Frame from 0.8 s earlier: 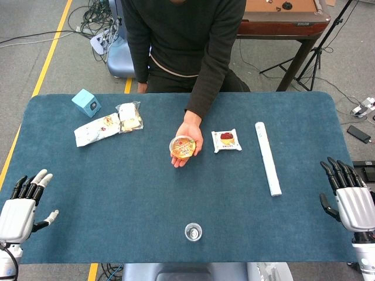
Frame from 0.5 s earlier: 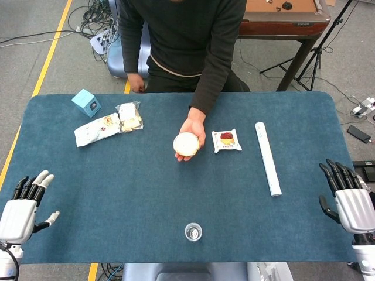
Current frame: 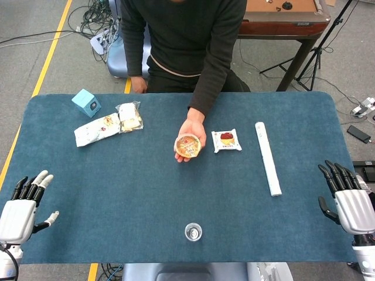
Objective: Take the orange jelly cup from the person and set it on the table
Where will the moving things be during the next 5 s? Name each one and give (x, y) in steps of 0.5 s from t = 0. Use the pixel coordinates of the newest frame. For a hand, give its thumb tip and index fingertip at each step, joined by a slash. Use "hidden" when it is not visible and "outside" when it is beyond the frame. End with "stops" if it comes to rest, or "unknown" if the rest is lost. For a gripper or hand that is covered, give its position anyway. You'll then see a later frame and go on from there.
orange jelly cup: (188, 146) (189, 147) (189, 148) (190, 149) (190, 149) (190, 149) (197, 151) (214, 157) (234, 168) (233, 173) (234, 172)
left robot hand: (57, 212)/(52, 176) (56, 213)/(51, 177) (54, 214)/(48, 178) (50, 215)/(42, 179) (45, 217)/(36, 180) (42, 217)/(33, 181) (43, 217)/(34, 181) (45, 217)/(37, 181) (48, 218)/(40, 182) stops
right robot hand: (320, 197)/(319, 166) (296, 191)/(288, 160) (252, 181)/(237, 149) (214, 170)/(195, 139) (195, 165)/(176, 135) (190, 162)/(173, 137) (195, 163)/(181, 141) (211, 168)/(200, 149) (230, 178)/(219, 159) (235, 185)/(219, 159) (263, 179)/(252, 147)
human hand on the right: (202, 148)/(187, 161) (203, 152)/(188, 162) (205, 155)/(189, 163) (207, 155)/(190, 164) (208, 155)/(190, 164) stops

